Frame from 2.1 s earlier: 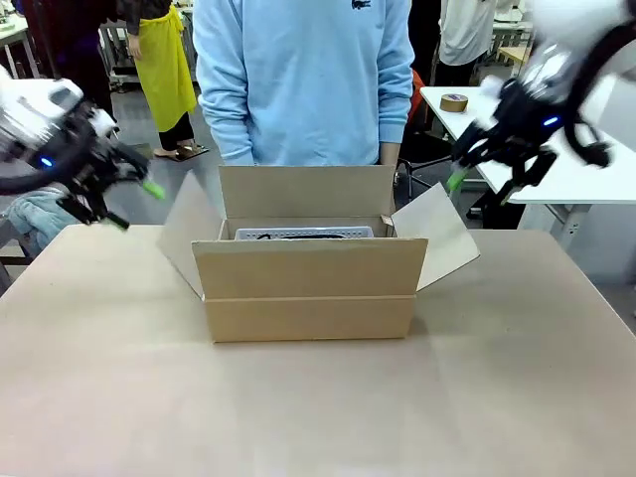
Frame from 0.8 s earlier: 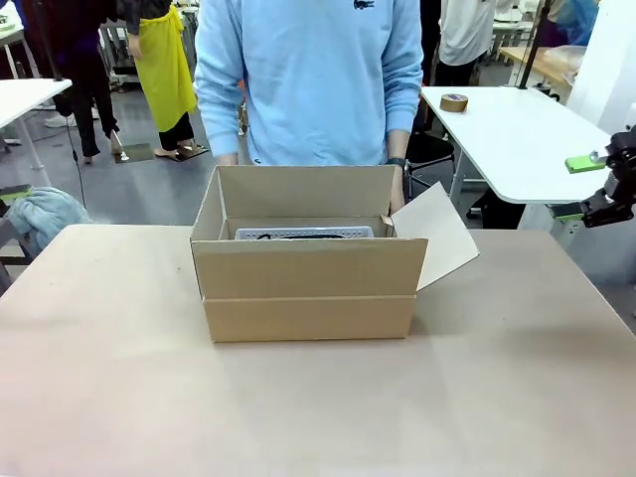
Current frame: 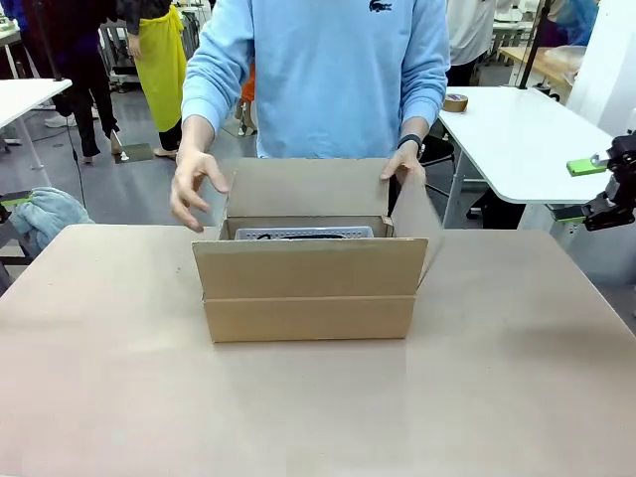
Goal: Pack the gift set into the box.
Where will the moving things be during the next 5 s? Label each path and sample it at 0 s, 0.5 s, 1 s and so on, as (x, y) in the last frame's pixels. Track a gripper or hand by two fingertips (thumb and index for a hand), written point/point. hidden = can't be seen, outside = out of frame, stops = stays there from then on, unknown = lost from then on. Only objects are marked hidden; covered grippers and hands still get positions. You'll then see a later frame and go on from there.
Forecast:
brown cardboard box: (310, 264) (310, 264) (310, 275) (309, 279) (303, 284) (320, 296) (311, 295) stops
hand on the left: (225, 191)/(207, 209) (252, 236)/(241, 254) (230, 239)/(216, 262) (268, 240)/(266, 269) (275, 262)/(256, 309) (278, 235)/(237, 247) (284, 232)/(242, 248) stops
hand on the right: (384, 178)/(407, 194) (375, 226)/(393, 231) (365, 213)/(386, 226) (359, 221)/(345, 221) (332, 230)/(350, 225) (367, 267)/(391, 279) (361, 261)/(386, 283) (354, 231)/(379, 253) stops
robot's left gripper: outside/(31, 194) outside/(31, 194) outside/(31, 194) outside/(31, 194) outside/(31, 194) outside/(31, 194) outside/(31, 194) (111, 165)/(138, 208) (213, 252)/(230, 253) (235, 247)/(250, 236) (266, 261)/(277, 220)
robot's right gripper: (555, 216)/(568, 170) (555, 216)/(568, 170) (555, 216)/(568, 170) (555, 216)/(568, 170) (555, 216)/(568, 170) (555, 216)/(568, 170) (555, 216)/(568, 170) (471, 214)/(476, 188) (385, 242)/(387, 254) (339, 232)/(346, 259) (316, 219)/(318, 254)

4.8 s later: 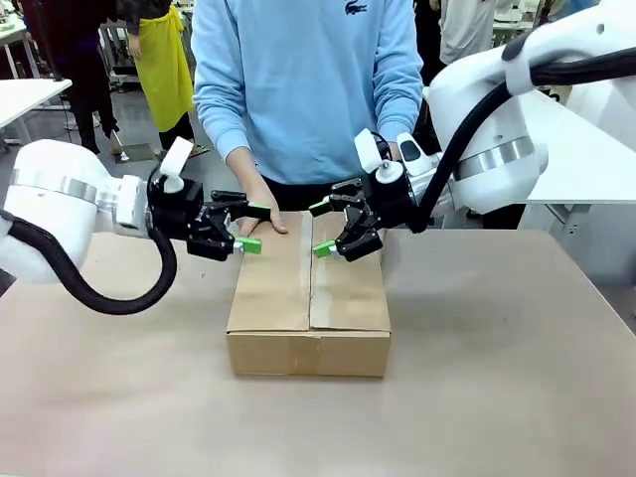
roll of brown packing tape: hidden (454, 102) (454, 102) (454, 102) (454, 102) (454, 102) (454, 102) (452, 103) (414, 121) (340, 141) (331, 154)
hand on the left: (286, 232)/(243, 248) (286, 233)/(243, 248) (286, 233)/(243, 247) (285, 230)/(243, 242) (302, 214)/(286, 223) (346, 221)/(338, 231) (387, 200)/(380, 206) (424, 147)/(418, 159) (406, 128)/(401, 140) (333, 126)/(327, 134) (319, 206)/(305, 214)
hand on the right: (353, 231)/(379, 252) (353, 231)/(379, 252) (354, 231)/(379, 252) (355, 231)/(379, 249) (363, 216)/(375, 226) (408, 171)/(418, 181) (449, 91)/(437, 99) (446, 95)/(452, 95) (411, 107)/(426, 115) (335, 115)/(350, 141) (328, 130)/(324, 147)
robot's left gripper: (261, 245)/(270, 213) (265, 270)/(277, 232) (265, 292)/(276, 259) stops
robot's right gripper: (312, 215)/(315, 251) (338, 238)/(340, 270) (343, 255)/(345, 283) stops

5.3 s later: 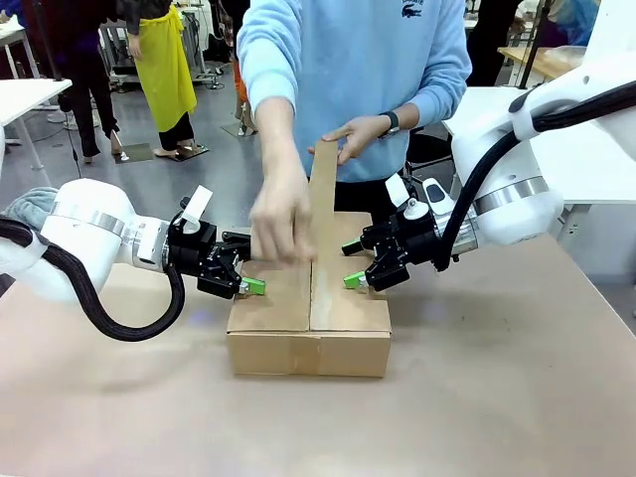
roll of brown packing tape: (326, 161) (319, 175) (318, 181) (317, 183) (317, 189) (317, 196) (319, 203) hidden hidden hidden hidden
hand on the left: (311, 253)/(292, 262) (309, 336)/(297, 343) (302, 364)/(290, 374) (338, 338)/(314, 356) (350, 310)/(323, 348) (347, 279)/(323, 336) (347, 234)/(324, 280) (345, 198)/(325, 238) (342, 189)/(327, 218) (336, 210)/(328, 222) (306, 210)/(298, 221)
hand on the right: (324, 138)/(309, 150) (317, 152)/(301, 162) (315, 159)/(300, 168) (314, 162)/(299, 171) (313, 168)/(300, 176) (313, 176)/(301, 184) (316, 184)/(307, 195) (323, 187)/(318, 203) (334, 194)/(337, 211) (349, 208)/(360, 218) (359, 210)/(368, 220)
robot's left gripper: (265, 290)/(276, 258) (265, 290)/(276, 258) (265, 290)/(276, 258) (265, 290)/(276, 258) (265, 290)/(276, 258) (265, 290)/(276, 258) (265, 290)/(276, 258) (265, 290)/(276, 258) (265, 290)/(276, 258) (265, 290)/(276, 258) (196, 215)/(217, 177)
robot's right gripper: (343, 254)/(344, 283) (343, 254)/(344, 283) (343, 254)/(344, 283) (343, 254)/(344, 283) (343, 254)/(345, 282) (343, 254)/(345, 283) (343, 254)/(345, 283) (343, 254)/(345, 283) (343, 254)/(345, 283) (342, 253)/(344, 282) (386, 186)/(396, 213)

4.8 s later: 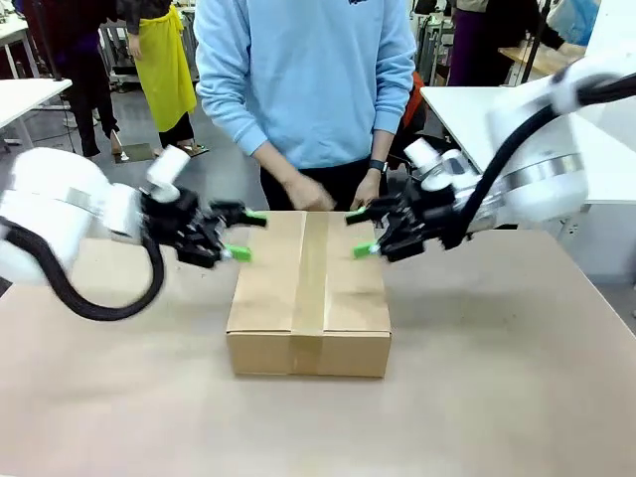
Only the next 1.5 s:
hand on the left: (333, 205)/(324, 215) (265, 218)/(258, 230) (273, 214)/(266, 229) (264, 213)/(256, 228)
hand on the right: (353, 209)/(362, 218) (368, 212)/(379, 223) (359, 211)/(371, 223) (355, 211)/(366, 223)
robot's left gripper: (256, 263)/(270, 229) (45, 184)/(70, 142) outside/(20, 178) outside/(14, 160)
robot's right gripper: (344, 228)/(350, 256) (501, 165)/(511, 188) (558, 182)/(562, 199) (555, 173)/(559, 192)

